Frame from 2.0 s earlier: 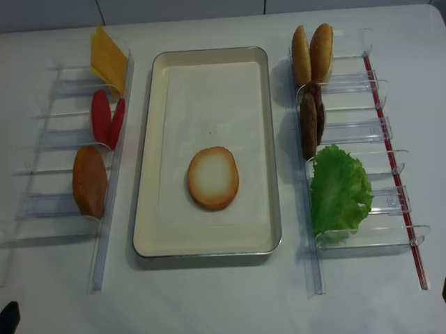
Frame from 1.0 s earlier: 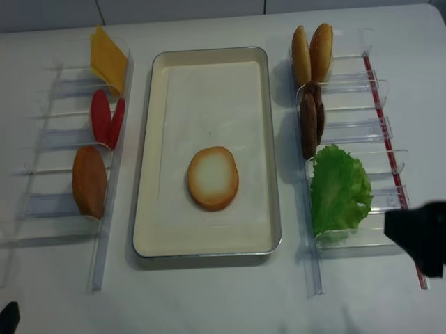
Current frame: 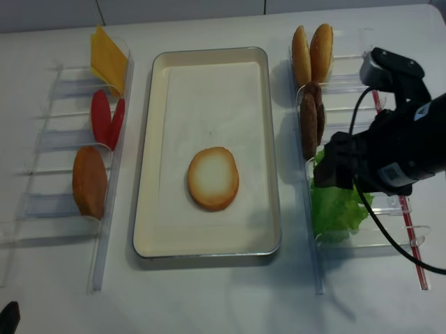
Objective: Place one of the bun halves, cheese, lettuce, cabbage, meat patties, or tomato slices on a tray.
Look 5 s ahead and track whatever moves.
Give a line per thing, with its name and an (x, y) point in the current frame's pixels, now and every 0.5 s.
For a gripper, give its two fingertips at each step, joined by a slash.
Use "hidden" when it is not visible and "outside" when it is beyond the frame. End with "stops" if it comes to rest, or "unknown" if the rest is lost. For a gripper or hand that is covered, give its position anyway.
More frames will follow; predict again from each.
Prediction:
green lettuce leaf: (334, 190) (334, 190) (334, 190) (332, 187) (306, 169) (236, 175) (194, 162) (196, 180) (207, 183) (210, 177) (214, 175)
right gripper: (316, 184)/(334, 182) (318, 186)/(340, 183) (322, 188)/(343, 184) (329, 188)/(334, 184) (307, 169)/(312, 165) (237, 177)/(241, 172) (194, 160)/(199, 156) (196, 174)/(201, 171) (214, 179)/(219, 175) (217, 172)/(222, 168) (221, 172)/(226, 169)

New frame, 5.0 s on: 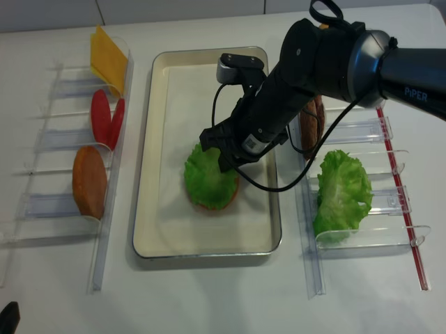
right gripper: (222, 172)/(226, 168) (219, 173)/(226, 170) (220, 161)/(243, 153) (224, 141)/(255, 132) (230, 117)/(264, 106) (259, 103)/(295, 91) (332, 118)/(355, 107) (420, 195)/(425, 170) outside outside outside

